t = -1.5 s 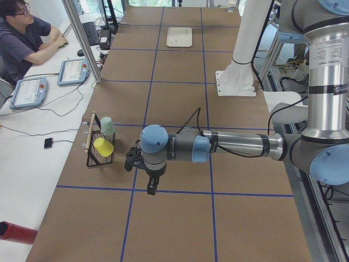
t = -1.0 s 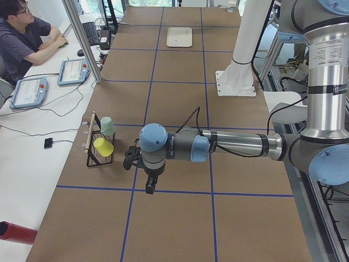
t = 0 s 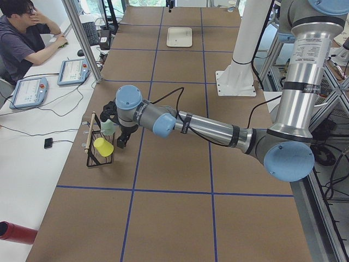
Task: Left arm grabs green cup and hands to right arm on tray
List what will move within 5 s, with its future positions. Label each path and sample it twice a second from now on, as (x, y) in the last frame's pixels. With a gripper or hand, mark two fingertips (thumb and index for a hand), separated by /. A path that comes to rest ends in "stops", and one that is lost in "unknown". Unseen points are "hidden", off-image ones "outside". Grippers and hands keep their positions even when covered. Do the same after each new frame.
pale green cup: (107, 126) (107, 126) (107, 126) (107, 126) (107, 126) (107, 126) (107, 126) (107, 126) (108, 124) (110, 118) (114, 110)
hand on the left: (33, 19)/(32, 9) (32, 21)/(29, 13) (31, 24)/(27, 17) (30, 26)/(25, 21) (29, 27)/(25, 21) (29, 26)/(25, 21) (29, 26)/(24, 20) (29, 24)/(24, 16) (29, 25)/(24, 19) (30, 25)/(25, 19) (31, 24)/(27, 17)
robot's left gripper: (125, 146)/(134, 130) (108, 126)/(115, 111) (101, 120)/(106, 107) (97, 120)/(101, 109) (101, 122)/(105, 112) (103, 125)/(108, 115) (104, 126)/(108, 116) (103, 126)/(107, 117) (104, 124)/(107, 117) (102, 117)/(106, 109) (102, 112)/(105, 104)

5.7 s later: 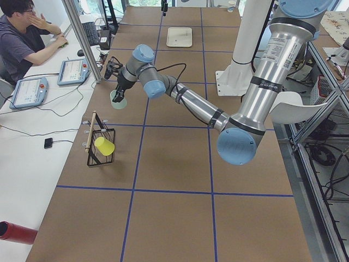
pale green cup: (118, 99) (127, 85) (136, 71) (148, 59) (160, 47) (170, 37) (172, 33) (174, 34) (176, 34) stops
robot's left gripper: (114, 101)/(116, 92) (120, 89)/(120, 79) (135, 78)/(134, 67) (154, 66)/(152, 55) (170, 54)/(167, 43) (172, 46)/(167, 35) (170, 44)/(165, 34) (171, 46)/(167, 36) (174, 46)/(169, 36) stops
robot's right gripper: (165, 16)/(163, 11) (160, 15)/(160, 11) (158, 18)/(159, 18) (162, 20)/(163, 25) (170, 18)/(171, 27) (176, 12)/(177, 25) (179, 11)/(180, 25) (177, 13)/(179, 28) (175, 15)/(177, 29) (174, 16)/(176, 31) (174, 18)/(177, 32)

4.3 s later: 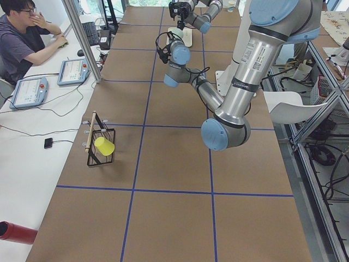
pale green cup: (177, 34) (177, 34) (178, 34) (178, 33) (178, 32) (179, 32) (179, 32) (178, 31) (173, 30) (168, 29) (163, 28)
hand on the left: (33, 23)/(29, 15) (34, 23)/(32, 15) (36, 22)/(34, 15) (48, 26)/(49, 21) (54, 28)/(57, 26) (56, 29)/(59, 28) (56, 28)/(59, 29) (50, 22)/(49, 19) (48, 21)/(47, 18) (46, 20)/(45, 17) (44, 19)/(43, 15)
hand on the right: (62, 35)/(67, 41) (62, 35)/(67, 41) (62, 35)/(67, 41) (62, 35)/(67, 41) (62, 36)/(67, 40) (61, 36)/(67, 40) (61, 35)/(66, 39) (57, 27)/(61, 32) (51, 24)/(55, 28) (45, 21)/(49, 23) (39, 19)/(44, 19)
robot's left gripper: (175, 45)/(170, 36) (175, 45)/(171, 35) (176, 45)/(171, 35) (176, 44)/(172, 34) (177, 43)/(172, 33) (177, 43)/(172, 33) (176, 42)/(170, 28) (173, 44)/(168, 29) (172, 49)/(167, 34) (170, 61)/(167, 46) (167, 77)/(167, 61)
robot's right gripper: (174, 16)/(176, 30) (174, 18)/(176, 32) (175, 18)/(177, 32) (175, 22)/(176, 32) (174, 25)/(176, 32) (175, 27)/(176, 31) (175, 29)/(175, 30) (175, 27)/(175, 28) (169, 29)/(169, 29) (161, 27)/(161, 28) (161, 28)/(161, 28)

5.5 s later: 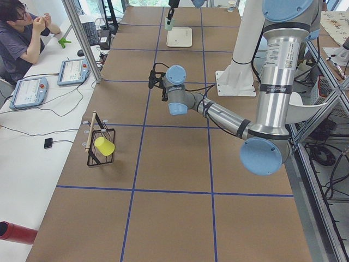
pale green cup: (169, 23) (172, 23) (176, 22) (178, 23) (178, 30) (178, 36) stops
hand on the left: (44, 19)/(43, 15) (44, 19)/(43, 15) (44, 19)/(43, 15) (44, 18)/(43, 15) (44, 17)/(43, 13) (42, 16)/(41, 13) (33, 21)/(32, 22) (25, 27)/(23, 30) (23, 29)/(20, 34) (27, 27)/(24, 32) (31, 26)/(29, 31)
hand on the right: (39, 19)/(44, 18) (39, 19)/(44, 18) (39, 19)/(44, 18) (39, 19)/(44, 18) (40, 19)/(44, 18) (41, 19)/(45, 18) (46, 19)/(51, 20) (52, 20)/(56, 21) (54, 21)/(59, 23) (52, 21)/(57, 23) (50, 21)/(55, 24)
robot's left gripper: (163, 96)/(166, 81) (157, 125)/(163, 111) (158, 155)/(165, 141) (157, 162)/(164, 147) (157, 162)/(164, 147) (157, 163)/(164, 148) (157, 163)/(164, 148) (158, 166)/(165, 150) (154, 178)/(163, 162) (153, 200)/(161, 181) (156, 200)/(162, 180)
robot's right gripper: (168, 24)/(169, 24) (174, 22)/(174, 22) (179, 22)/(179, 21) (179, 26)/(179, 26) (178, 35)/(178, 35) (179, 38)/(178, 37) (178, 32)/(177, 26) (175, 17)/(173, 11) (179, 5)/(176, 0) (185, 2)/outside (184, 2)/outside

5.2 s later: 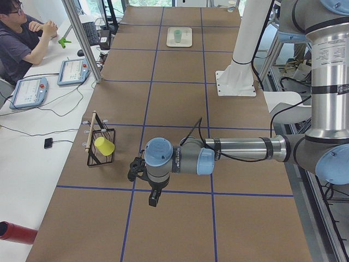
hand on the left: (33, 25)/(30, 30) (36, 22)/(34, 24) (40, 20)/(38, 19) (43, 18)/(41, 14) stops
hand on the right: (50, 21)/(55, 24) (45, 20)/(50, 21) (41, 19)/(45, 18) stops
robot's left gripper: (157, 199)/(162, 178) (154, 193)/(159, 173) (154, 188)/(160, 169) (156, 189)/(162, 170) (157, 190)/(163, 171) (159, 192)/(164, 172) (162, 193)/(167, 174) stops

